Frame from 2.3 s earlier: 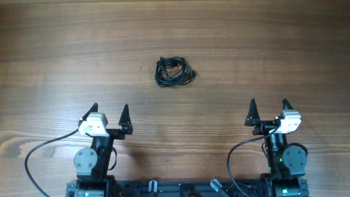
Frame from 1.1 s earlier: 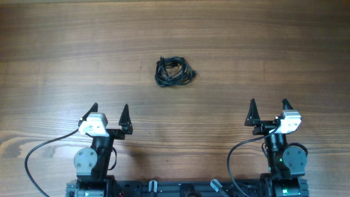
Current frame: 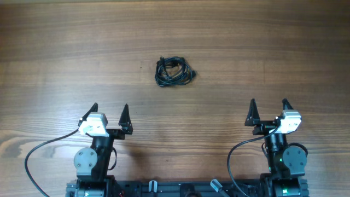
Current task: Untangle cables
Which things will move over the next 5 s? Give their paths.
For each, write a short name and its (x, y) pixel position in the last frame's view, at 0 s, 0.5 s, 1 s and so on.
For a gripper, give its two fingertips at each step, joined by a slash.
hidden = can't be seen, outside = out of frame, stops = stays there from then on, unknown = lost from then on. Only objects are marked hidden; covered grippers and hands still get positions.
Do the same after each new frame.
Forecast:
robot's left gripper: (97, 104)/(125, 106) (97, 104)/(125, 106) (96, 103)/(124, 104) (91, 98)/(120, 93) (126, 69)/(126, 69) (140, 85)/(152, 80) (127, 80)/(149, 72) (128, 76)/(147, 68) (134, 73)/(151, 67) (145, 74)/(160, 70) (154, 78)/(162, 77)
robot's right gripper: (253, 100)/(283, 100) (253, 100)/(283, 100) (253, 100)/(283, 100) (253, 100)/(283, 100) (253, 100)/(283, 100) (251, 101)/(280, 99) (253, 73)/(286, 67) (214, 53)/(228, 52) (189, 63)/(201, 62) (186, 68)/(197, 68) (182, 69)/(192, 68)

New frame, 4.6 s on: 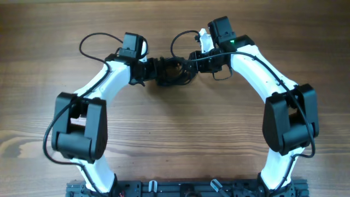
black cable bundle: (174, 72) (173, 73) (176, 76) (169, 80) (157, 81) (147, 80) (147, 81) (147, 82) (149, 83) (152, 82) (161, 79)
robot's left gripper: (148, 76)/(163, 72) (154, 78)/(162, 77) (153, 79)/(163, 77) (152, 82)/(152, 81) (121, 85)/(121, 85) (123, 92)/(134, 84) (128, 74)/(134, 69) (132, 76)/(135, 73) (133, 76)/(136, 73) (141, 72)/(141, 72) (154, 65)/(155, 65)
robot's right gripper: (185, 68)/(196, 68) (184, 70)/(192, 69) (193, 75)/(193, 75) (195, 69)/(195, 69) (213, 52)/(213, 52) (205, 62)/(207, 63) (193, 60)/(198, 60) (192, 62)/(196, 62) (191, 60)/(196, 61) (185, 61)/(198, 62) (165, 74)/(177, 73)

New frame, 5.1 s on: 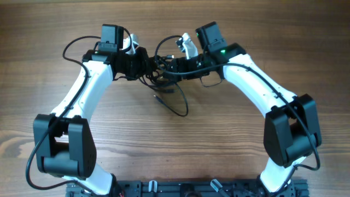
black cable bundle: (164, 78) (172, 80) (176, 80) (171, 86) (167, 92) (170, 94) (172, 94) (172, 91) (172, 87) (172, 84) (172, 82)
robot's left gripper: (157, 66)/(157, 66) (166, 72)/(166, 72) (168, 77)/(168, 77) (174, 77)/(174, 77) (164, 75)/(164, 75) (164, 81)/(164, 81) (165, 83)/(165, 83) (166, 81)/(166, 81) (165, 79)/(167, 76) (164, 76)/(171, 72) (176, 71)/(176, 70)
robot's right gripper: (163, 76)/(175, 74) (175, 72)/(181, 70) (177, 65)/(189, 63) (178, 73)/(193, 70) (176, 85)/(187, 79) (172, 85)/(179, 74) (173, 86)/(176, 76) (179, 78)/(179, 77) (192, 76)/(193, 76) (182, 79)/(183, 79) (179, 79)/(180, 79)

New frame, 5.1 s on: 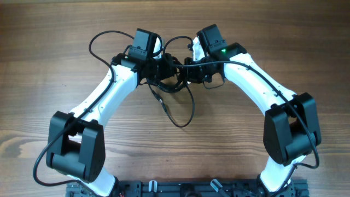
black cable bundle: (172, 82) (168, 83) (171, 84) (172, 85) (171, 85) (171, 85) (182, 79) (193, 73) (189, 73) (180, 74) (176, 72)
robot's left gripper: (176, 70)/(176, 70) (164, 74)/(164, 74) (169, 76)/(169, 76) (169, 77)/(169, 77) (169, 77)/(169, 77) (169, 77)/(169, 77) (144, 61)/(144, 61) (139, 67)/(139, 67) (116, 81)/(116, 81) (145, 72)/(155, 67) (141, 76)/(151, 71)
robot's right gripper: (179, 78)/(180, 79) (182, 66)/(192, 66) (174, 77)/(184, 74) (175, 80)/(183, 76) (175, 76)/(183, 73) (179, 75)/(179, 75) (202, 68)/(203, 68) (219, 63)/(219, 63) (238, 60)/(238, 60) (190, 75)/(191, 75) (181, 63)/(181, 63)

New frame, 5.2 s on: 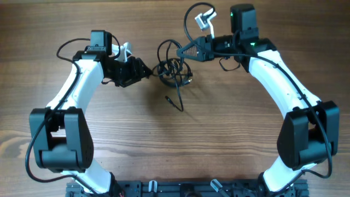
black cable bundle: (173, 72) (186, 83) (193, 82) (196, 82) (194, 82) (182, 85) (183, 82) (198, 77) (215, 74) stops
robot's left gripper: (141, 79)/(152, 73) (139, 81)/(150, 76) (139, 81)/(150, 76) (144, 82)/(154, 77) (145, 82)/(155, 78) (146, 82)/(158, 77) (143, 84)/(154, 76) (137, 88)/(150, 81) (137, 88)/(150, 81) stops
robot's right gripper: (177, 53)/(177, 54) (183, 59)/(191, 64) (194, 42)/(210, 42) (184, 72)/(198, 75) (178, 72)/(179, 72) (172, 63)/(172, 63) (189, 52)/(189, 52) (237, 65)/(243, 69) (221, 51)/(233, 52) (175, 85)/(179, 80) (190, 86)/(193, 84)

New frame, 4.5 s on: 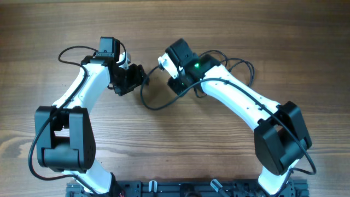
black cable bundle: (215, 74) (215, 74) (217, 74) (200, 80) (183, 85) (164, 84) (159, 89) (161, 89) (162, 90) (166, 90) (164, 87)
robot's left gripper: (134, 88)/(149, 81) (134, 88)/(149, 81) (134, 88)/(149, 81) (134, 88)/(149, 81) (145, 80)/(154, 71) (147, 77)/(152, 68) (142, 65)/(151, 62) (142, 80)/(149, 82) (140, 76)/(145, 80) (147, 75)/(152, 84) (150, 79)/(150, 79)
robot's right gripper: (175, 85)/(179, 80) (190, 86)/(193, 84) (188, 90)/(193, 85) (195, 89)/(195, 89) (164, 69)/(164, 69) (157, 61)/(157, 61) (156, 70)/(156, 70) (156, 71)/(156, 71) (156, 71)/(156, 71) (156, 71)/(156, 71) (161, 66)/(161, 66)

